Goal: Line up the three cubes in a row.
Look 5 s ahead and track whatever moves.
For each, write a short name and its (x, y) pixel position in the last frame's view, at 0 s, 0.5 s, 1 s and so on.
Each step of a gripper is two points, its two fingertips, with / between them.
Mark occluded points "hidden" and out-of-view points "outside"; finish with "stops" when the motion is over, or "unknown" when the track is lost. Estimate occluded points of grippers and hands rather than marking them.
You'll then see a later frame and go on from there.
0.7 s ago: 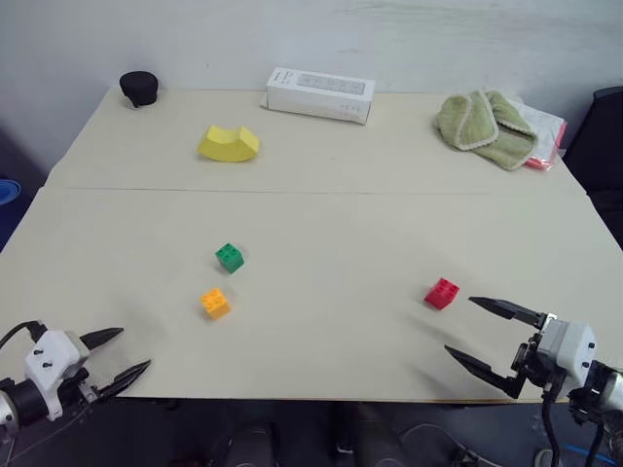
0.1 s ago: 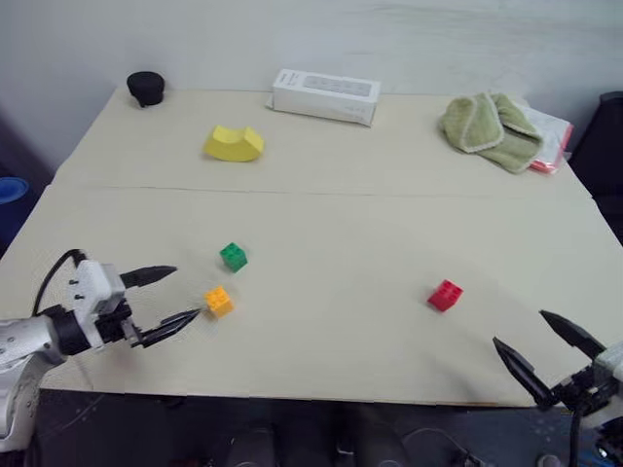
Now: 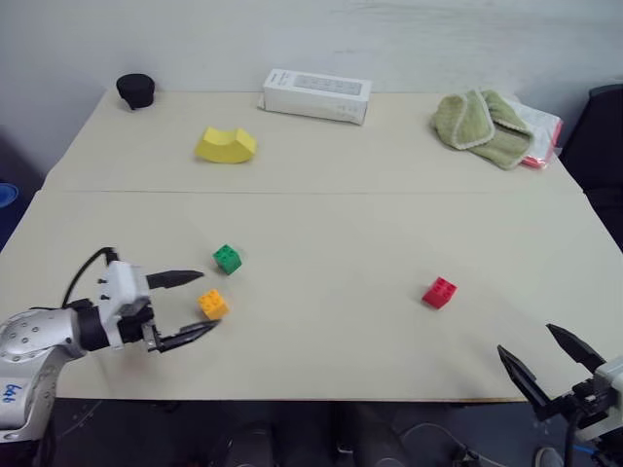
red toy brick: (439, 293) (424, 292) (408, 291) (375, 291) (358, 295) stops
green toy brick: (227, 259) (225, 259) (224, 260) (224, 259) (226, 259) (226, 259) (227, 259) (229, 255) (281, 278) (314, 295) (312, 295)
left gripper: (204, 274)/(222, 320) (213, 280)/(230, 325) (222, 285)/(238, 331) (217, 283)/(235, 327) (154, 288)/(182, 320) (117, 280)/(151, 298) (193, 242)/(220, 263) (228, 245)/(247, 262) (285, 267)/(294, 288) (301, 267)/(308, 298) (268, 240)/(280, 280)
right gripper: (546, 324)/(497, 345) (486, 306)/(455, 328) (425, 287)/(413, 311) (372, 278)/(371, 306) (383, 273)/(380, 312) (434, 258)/(415, 303) (432, 249)/(410, 293) (425, 252)/(404, 298) (427, 268)/(411, 317) (426, 276)/(413, 327) (423, 272)/(409, 323)

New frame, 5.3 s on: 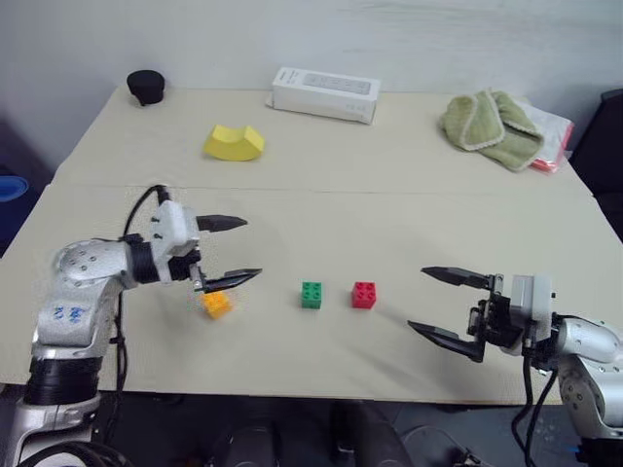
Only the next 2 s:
orange toy brick: (217, 304) (219, 304) (212, 305) (231, 293) (257, 292)
left gripper: (248, 223)/(263, 270) (108, 319)/(139, 344) (195, 282)/(218, 312) (232, 280)/(238, 302) (261, 279)/(262, 302)
right gripper: (421, 270)/(407, 321) (372, 268)/(361, 321) (370, 267)/(359, 319) (385, 266)/(368, 314) (394, 270)/(376, 316)

